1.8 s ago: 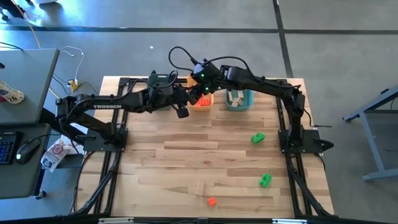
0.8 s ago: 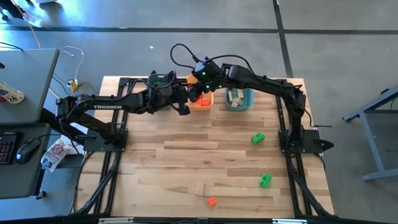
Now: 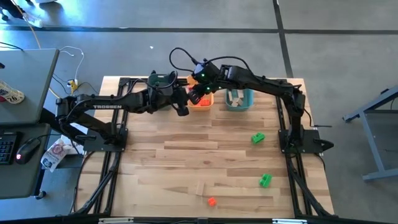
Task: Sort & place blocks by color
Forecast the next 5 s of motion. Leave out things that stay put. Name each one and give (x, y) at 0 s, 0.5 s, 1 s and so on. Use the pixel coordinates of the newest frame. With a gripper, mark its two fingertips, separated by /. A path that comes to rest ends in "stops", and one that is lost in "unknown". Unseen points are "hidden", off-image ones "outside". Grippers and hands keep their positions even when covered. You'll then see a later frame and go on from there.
robot's left gripper: (190, 85)/(193, 92) (181, 87)/(185, 96) (175, 99)/(177, 108) (173, 115)/(174, 124) (166, 120)/(167, 129) (166, 121)/(167, 129) (166, 121)/(167, 129) (167, 121)/(168, 129) stops
robot's right gripper: (192, 91)/(194, 89) (203, 96)/(205, 94) (201, 100)/(203, 98) (202, 98)/(203, 96) (202, 99)/(204, 97) (201, 101)/(206, 95) (210, 114)/(214, 108) (223, 124)/(226, 118) (235, 126)/(236, 119) (247, 128)/(249, 122) (259, 130)/(261, 124)

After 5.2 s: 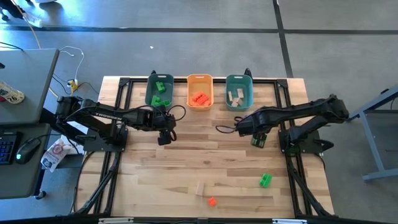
green toy block: (258, 138) hidden hidden hidden hidden (257, 142) (245, 144) hidden (239, 141) (238, 141) (236, 140)
robot's right gripper: (261, 132)/(263, 124) (264, 140)/(263, 130) (257, 142)/(256, 132) (259, 143)/(257, 133) (259, 143)/(258, 137) (257, 145)/(258, 141) (240, 140)/(240, 139) (236, 141)/(238, 136) (235, 143)/(239, 134) (238, 145)/(242, 135) (240, 145)/(242, 140)

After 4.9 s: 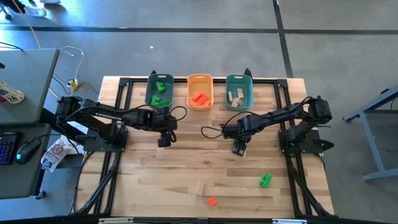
green toy block: (237, 141) (231, 138) (226, 136) (217, 134) (204, 133) (199, 133) (197, 133) (195, 132) (195, 133) (186, 125) hidden
robot's left gripper: (173, 124)/(173, 133) (173, 124)/(173, 133) (173, 125)/(174, 133) (181, 124)/(181, 133) (190, 123)/(189, 133) (193, 130)/(192, 139) (195, 130)/(194, 139) (197, 129)/(196, 138) (196, 132)/(196, 135) (190, 126)/(190, 130) (175, 101)/(176, 105)
robot's right gripper: (239, 145)/(242, 138) (240, 144)/(241, 141) (234, 142)/(235, 139) (217, 136)/(217, 133) (206, 135)/(206, 132) (201, 136)/(202, 133) (197, 136)/(197, 133) (197, 136)/(197, 133) (197, 136)/(197, 132) (197, 142)/(198, 134) (198, 148)/(198, 139)

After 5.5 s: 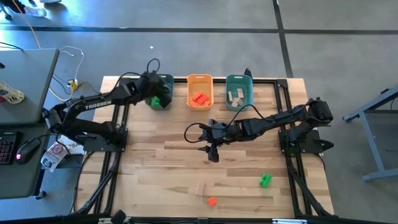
red toy block: (212, 202) (212, 202) (212, 202) (212, 202) (212, 202) (212, 202) (212, 202) (212, 201) (211, 201) (209, 197) (205, 187)
robot's left gripper: (165, 86)/(167, 88) (161, 89)/(163, 91) (164, 93)/(166, 96) (163, 92)/(167, 96) (162, 90)/(167, 96) (171, 111)/(175, 118) (174, 131)/(177, 138) (172, 142)/(175, 149) (172, 143)/(175, 151) (172, 142)/(176, 150) (173, 146)/(175, 154)
robot's right gripper: (198, 149)/(198, 140) (198, 151)/(199, 142) (200, 160)/(200, 151) (204, 170)/(202, 161) (209, 181)/(206, 171) (214, 196)/(210, 186) (213, 208)/(208, 198) (213, 209)/(209, 200) (212, 206)/(209, 199) (211, 205)/(209, 200) (203, 190)/(203, 185)

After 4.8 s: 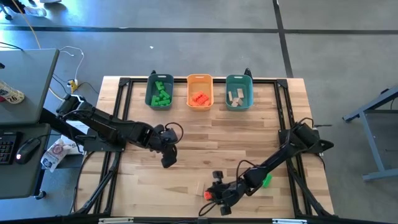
red toy block: (208, 195) (199, 165) (196, 120) (197, 99) stops
robot's right gripper: (207, 199)/(206, 194) (197, 171)/(197, 166) (193, 121)/(195, 117) (200, 96)/(203, 93) (201, 100)/(205, 97) (201, 103)/(206, 98) (209, 113)/(214, 107) (226, 140)/(230, 133) (240, 162)/(242, 154) (254, 180)/(254, 171) (268, 184)/(264, 175)

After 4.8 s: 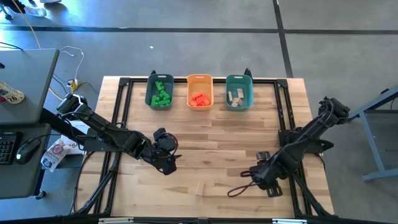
green toy block: hidden hidden hidden hidden (266, 180) hidden hidden hidden (210, 164) (206, 153) (201, 136)
robot's left gripper: (178, 146)/(181, 155) (178, 146)/(181, 155) (179, 146)/(181, 155) (178, 146)/(181, 155) (178, 146)/(181, 155) (178, 146)/(181, 155) (179, 146)/(181, 155) (179, 146)/(181, 155) (179, 146)/(180, 155) (179, 142)/(181, 151) (180, 131)/(183, 139)
robot's right gripper: (263, 184)/(261, 175) (269, 184)/(263, 175) (269, 185)/(263, 178) (268, 184)/(262, 176) (267, 186)/(261, 179) (264, 185)/(261, 180) (258, 183)/(255, 177) (235, 178)/(234, 171) (214, 171)/(215, 165) (199, 160)/(202, 154) (195, 139)/(199, 133)

